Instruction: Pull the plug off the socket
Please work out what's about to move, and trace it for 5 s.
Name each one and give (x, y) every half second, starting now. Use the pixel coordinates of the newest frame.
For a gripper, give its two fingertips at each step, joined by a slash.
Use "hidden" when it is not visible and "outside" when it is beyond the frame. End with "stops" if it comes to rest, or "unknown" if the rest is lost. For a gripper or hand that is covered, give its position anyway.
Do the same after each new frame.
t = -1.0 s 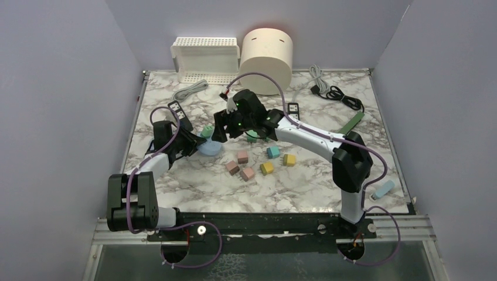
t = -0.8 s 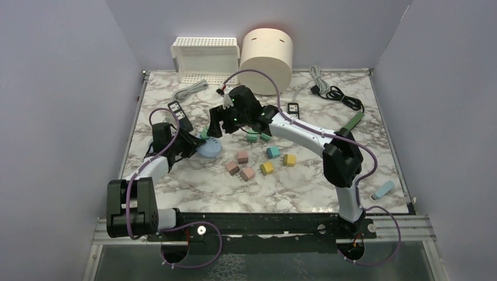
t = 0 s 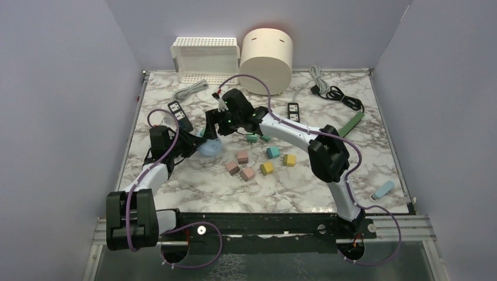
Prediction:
green plug: (206, 134) (207, 134) (207, 134) (207, 134) (207, 134) hidden hidden (246, 113) (254, 113) (256, 124) (259, 127)
round blue socket: (210, 147) (210, 147) (210, 147) (211, 148) (211, 148) (209, 147) (208, 147) (207, 145) (205, 142) (204, 135) (207, 137)
robot's right gripper: (204, 138)/(217, 133) (202, 136)/(212, 133) (203, 136)/(210, 133) (204, 137)/(210, 134) (203, 134)/(211, 130) (209, 138)/(214, 136) (201, 128)/(209, 123) (243, 113)/(250, 112) (253, 114)/(260, 113) (254, 125)/(261, 124) (256, 129)/(264, 129)

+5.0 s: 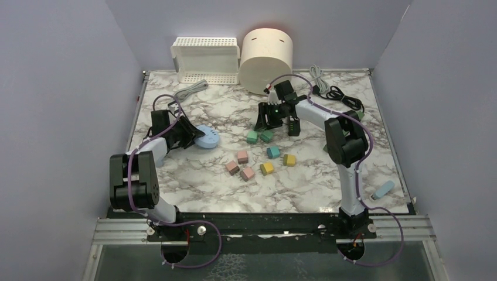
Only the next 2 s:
robot's left gripper: (198, 139)/(203, 133) (192, 150)/(203, 138) (184, 128)/(200, 118) (182, 107)/(202, 105) (181, 102)/(204, 106)
robot's right gripper: (256, 129)/(264, 129) (258, 125)/(267, 124) (259, 107)/(272, 104) (276, 105)/(294, 104) (304, 113)/(325, 117)

